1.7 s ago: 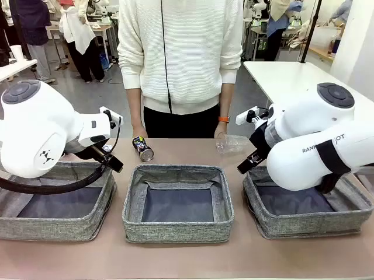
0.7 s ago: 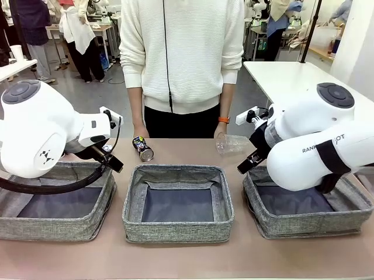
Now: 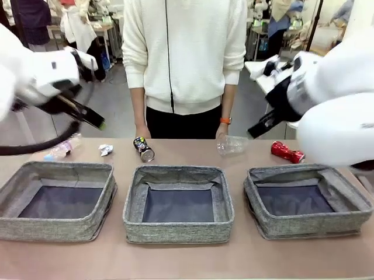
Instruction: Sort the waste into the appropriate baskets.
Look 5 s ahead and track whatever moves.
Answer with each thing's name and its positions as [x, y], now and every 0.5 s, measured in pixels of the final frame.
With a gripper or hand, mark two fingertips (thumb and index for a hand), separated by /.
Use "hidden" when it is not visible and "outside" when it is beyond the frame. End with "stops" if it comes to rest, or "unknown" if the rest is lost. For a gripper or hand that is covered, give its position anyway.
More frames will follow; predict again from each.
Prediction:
hand on the left: [150, 140]/[145, 149] [150, 140]/[145, 149] [150, 140]/[145, 149] [150, 140]/[145, 149] [149, 137]/[142, 145] [131, 122]/[118, 130] [127, 119]/[112, 128] [126, 121]/[111, 129] stops
robot's left gripper: [99, 125]/[76, 114] [87, 113]/[61, 101] [10, 106]/[8, 117] outside outside outside outside outside [86, 104]/[64, 118] [117, 119]/[93, 127] [106, 133]/[82, 139]
robot's right gripper: [270, 115]/[249, 130] [287, 110]/[263, 126] [319, 111]/[305, 103] outside outside outside stops

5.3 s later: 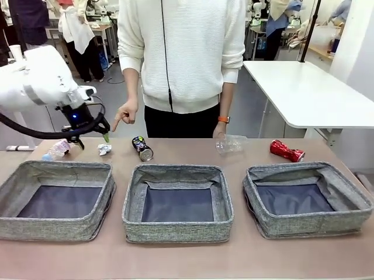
crumpled white paper: [105, 150] [103, 150] [102, 150] [101, 150] [100, 145] [99, 141] [75, 139] [76, 136] [122, 104] [180, 72] [180, 65]
hand on the left: [127, 122]/[113, 131] [128, 122]/[113, 132] [129, 123]/[114, 132] [129, 123]/[114, 132] [130, 123]/[117, 132] [130, 124]/[119, 132] [141, 139]/[135, 149] [133, 141]/[127, 150] [135, 141]/[130, 150] [145, 141]/[140, 150] [154, 140]/[148, 149]
hand on the right: [213, 141]/[218, 148] [213, 141]/[218, 148] [214, 141]/[218, 148] [214, 141]/[219, 148] [213, 141]/[217, 148] [212, 141]/[216, 148] [202, 140]/[207, 148] [200, 139]/[206, 148] [203, 140]/[208, 148] [209, 140]/[214, 149] [215, 141]/[220, 149]
robot's left gripper: [107, 142]/[85, 149] [110, 150]/[89, 157] [104, 150]/[101, 151] [102, 155]/[99, 156] [104, 155]/[102, 156] [101, 144]/[99, 144] [77, 145]/[74, 145] [77, 143]/[74, 143] [119, 114]/[116, 115] [191, 75]/[187, 75] [182, 76]/[178, 76]

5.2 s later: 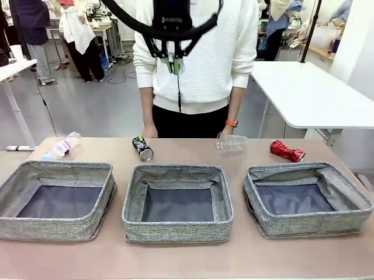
crumpled white paper: [174, 64] [170, 41] [172, 45] [175, 47] [178, 49] [178, 49] [179, 50] [183, 56] [188, 62] [187, 84] [178, 132]
hand on the left: [157, 139]/[151, 149] [146, 140]/[141, 149] [145, 141]/[140, 150] [147, 141]/[141, 150] [148, 140]/[143, 150] [153, 134]/[150, 145] [166, 122]/[174, 136] [168, 126]/[171, 142] [169, 130]/[168, 148] [170, 133]/[166, 152] [170, 133]/[166, 152]
hand on the right: [218, 141]/[223, 149] [211, 142]/[216, 150] stops
robot's left gripper: [175, 73]/[172, 73] [171, 51]/[168, 51] [175, 56]/[171, 56] [179, 59]/[176, 60] [179, 59]/[175, 59] [179, 59]/[175, 59] [179, 59]/[175, 59] [179, 59]/[175, 59] [180, 60]/[176, 60] [205, 108]/[202, 108] [180, 177]/[177, 177]

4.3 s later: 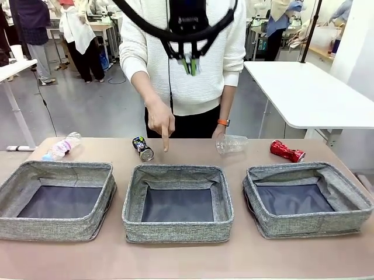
crumpled white paper: [191, 65] [182, 113] [173, 161] [177, 198] [198, 213] stops
hand on the left: [170, 132]/[166, 152] [170, 133]/[166, 152] [170, 133]/[166, 152] [170, 133]/[166, 152] [165, 133]/[161, 149] [147, 136]/[142, 146] [137, 140]/[132, 150] [133, 141]/[128, 150] [136, 141]/[131, 150] [140, 140]/[135, 150] [144, 140]/[138, 150]
hand on the right: [212, 142]/[217, 150] [212, 142]/[217, 150] [213, 142]/[217, 150] [213, 142]/[217, 150] [212, 142]/[217, 150] [209, 141]/[213, 149] [198, 141]/[203, 149] [197, 141]/[202, 149] [199, 141]/[204, 149] [204, 134]/[212, 143] [211, 123]/[221, 134]
robot's left gripper: [194, 78]/[191, 78] [199, 165]/[195, 165] [172, 174]/[169, 175] [185, 174]/[158, 176] [186, 173]/[156, 176] [173, 147]/[139, 154] [60, 112]/[48, 143] [2, 104]/[7, 140] stops

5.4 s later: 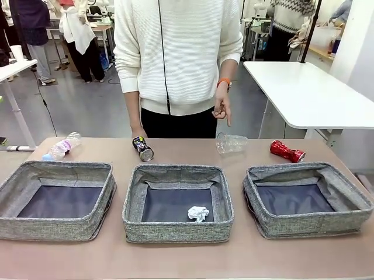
robot's right gripper: outside outside [326, 108]/[325, 96] [305, 127]/[307, 138] [305, 123]/[307, 133] [268, 118]/[280, 134] [259, 118]/[269, 133] [245, 124]/[252, 138] [232, 132]/[239, 145] [228, 143]/[235, 154] [229, 147]/[236, 156]

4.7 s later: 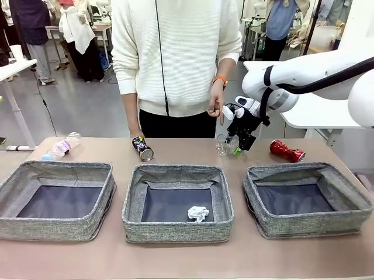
clear plastic cup: [231, 145] [235, 143] [239, 141] [244, 138] [237, 128] [230, 118] [224, 108] [217, 98] [211, 88] [204, 78] [197, 68]
hand on the right: [210, 113]/[222, 125] [211, 112]/[222, 124] [211, 111]/[222, 124] [211, 110]/[223, 124] [211, 114]/[222, 127] [211, 118]/[221, 131] [210, 122]/[220, 134] [210, 127]/[219, 138] [210, 131]/[218, 141] [210, 135]/[216, 144] [210, 139]/[215, 148]
robot's right gripper: [227, 143]/[235, 154] [230, 150]/[236, 157] [235, 152]/[237, 154] [242, 146]/[243, 146] [255, 135]/[255, 135] [256, 112]/[256, 113] [261, 115]/[261, 115] [222, 86]/[221, 86] [211, 81]/[210, 81] [211, 81]/[210, 81] [200, 78]/[199, 77]

